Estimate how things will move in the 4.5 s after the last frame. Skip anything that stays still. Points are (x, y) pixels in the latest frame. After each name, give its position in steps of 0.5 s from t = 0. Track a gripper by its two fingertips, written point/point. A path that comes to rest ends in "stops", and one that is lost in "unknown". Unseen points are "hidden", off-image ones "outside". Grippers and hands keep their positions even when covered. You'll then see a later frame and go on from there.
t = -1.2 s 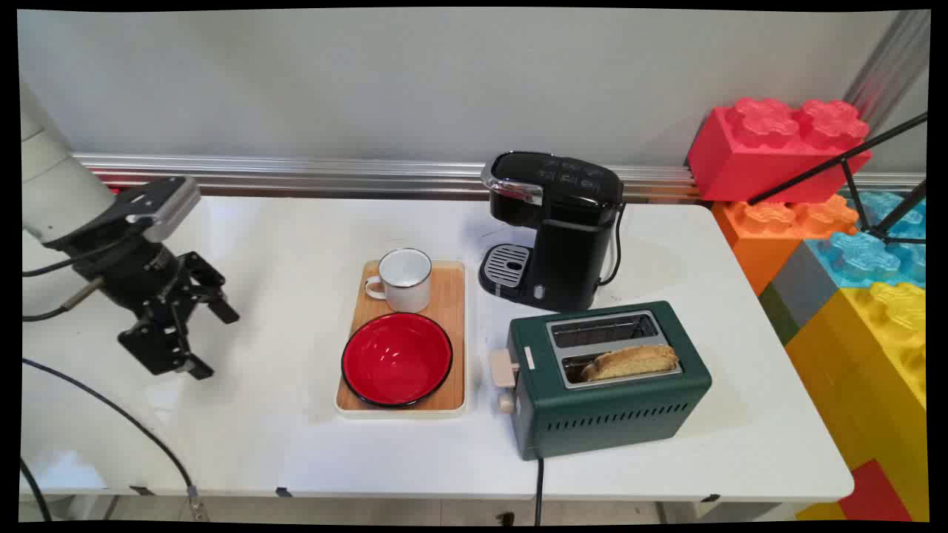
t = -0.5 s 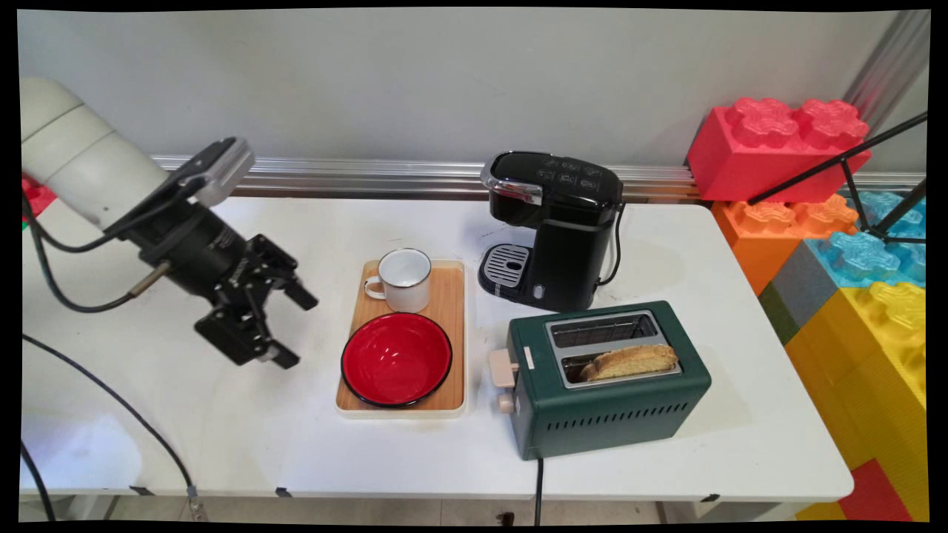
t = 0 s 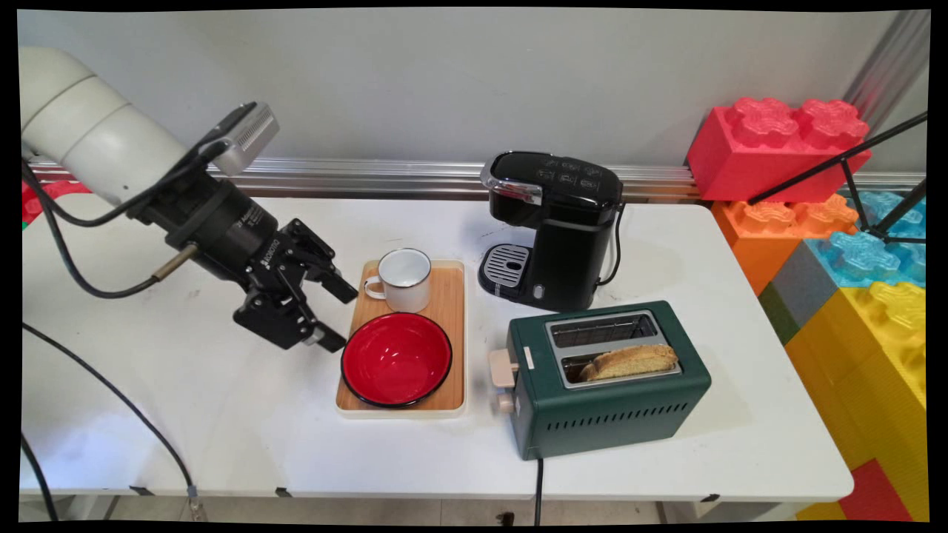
beige toaster lever: (501, 367) (501, 367) (501, 367) (501, 367) (501, 367) (501, 368) (500, 372) (499, 380) (500, 386) (501, 388)
black robot gripper: (341, 346)/(354, 296) (376, 346)/(386, 312) (411, 346)/(419, 328) (445, 349)/(451, 343) (473, 361)/(479, 355) (485, 369)/(491, 363) (489, 376)/(495, 370) (489, 383)/(495, 377) stops

